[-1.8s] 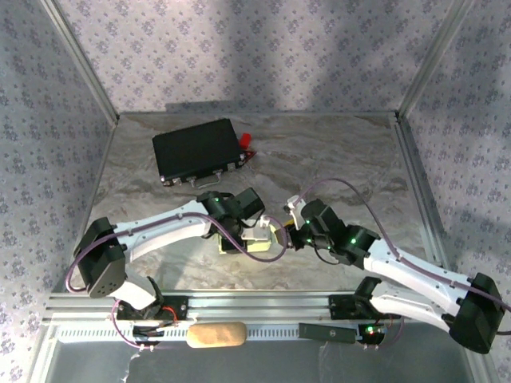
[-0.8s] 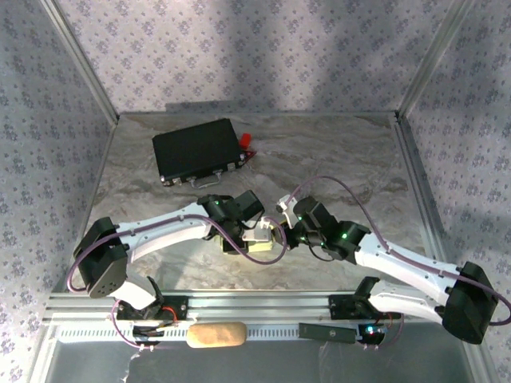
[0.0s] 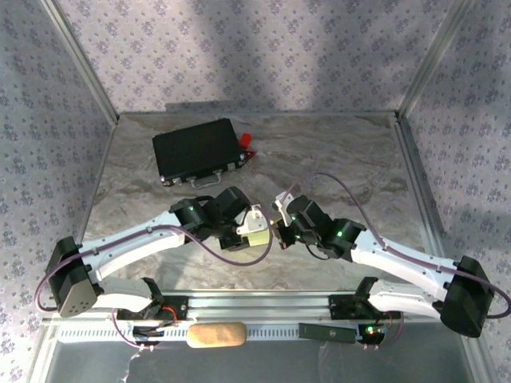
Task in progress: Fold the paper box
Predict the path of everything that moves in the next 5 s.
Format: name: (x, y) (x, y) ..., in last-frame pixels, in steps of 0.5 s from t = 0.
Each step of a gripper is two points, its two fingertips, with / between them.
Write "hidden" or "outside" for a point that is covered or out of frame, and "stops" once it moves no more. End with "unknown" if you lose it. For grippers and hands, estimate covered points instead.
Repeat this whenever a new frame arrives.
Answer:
robot's left gripper: (242, 222)/(246, 240) (221, 209)/(232, 223) (202, 225)/(212, 230) (210, 228)/(217, 230) (217, 228)/(217, 228) (220, 227)/(220, 227) (220, 226)/(220, 226) (221, 226)/(221, 226) (223, 225)/(223, 225) (224, 226)/(224, 226) (227, 230)/(227, 230)
robot's right gripper: (273, 226)/(274, 226) (271, 223)/(271, 223) (271, 223)/(271, 223) (271, 224)/(272, 224) (271, 223)/(271, 223) (272, 223)/(272, 223) (271, 223)/(271, 222) (271, 221)/(271, 221) (272, 223)/(272, 223) (272, 227)/(273, 227) (263, 232)/(278, 228)

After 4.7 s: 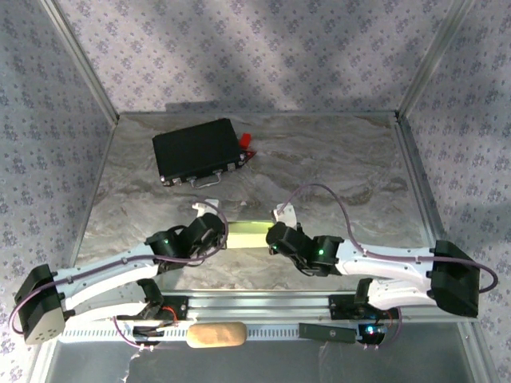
light green paper box: (249, 235) (251, 235) (252, 236) (254, 236) (254, 236) (254, 236) (254, 236) (253, 236) (253, 235) (256, 237) (260, 238)
robot's left gripper: (224, 227)/(224, 227) (228, 230)/(228, 230) (225, 230)/(225, 230) (226, 231)/(226, 231) (227, 231)/(227, 231) (227, 231)/(227, 231) (224, 233)/(233, 233) (217, 228)/(233, 227) (221, 233)/(231, 229) (227, 233)/(230, 232) (232, 235)/(235, 235)
robot's right gripper: (272, 229)/(274, 228) (260, 234)/(280, 233) (280, 224)/(298, 238) (278, 227)/(289, 248) (276, 221)/(282, 246) (276, 222)/(279, 239) (276, 224)/(278, 237) (276, 225)/(278, 237) (276, 226)/(279, 237) (277, 229)/(279, 237) (281, 231)/(284, 237)

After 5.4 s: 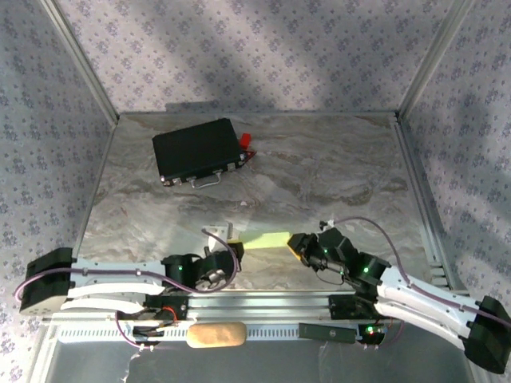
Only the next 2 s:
light green paper box: (266, 240) (273, 234) (277, 231) stops
robot's left gripper: (239, 244)/(241, 244) (237, 254)/(242, 255) (143, 201)/(167, 185) (143, 203)/(172, 201) (146, 192)/(174, 190)
robot's right gripper: (287, 243)/(290, 248) (298, 255)/(307, 265) (345, 188)/(372, 203) (348, 194)/(377, 200) (341, 188)/(369, 190)

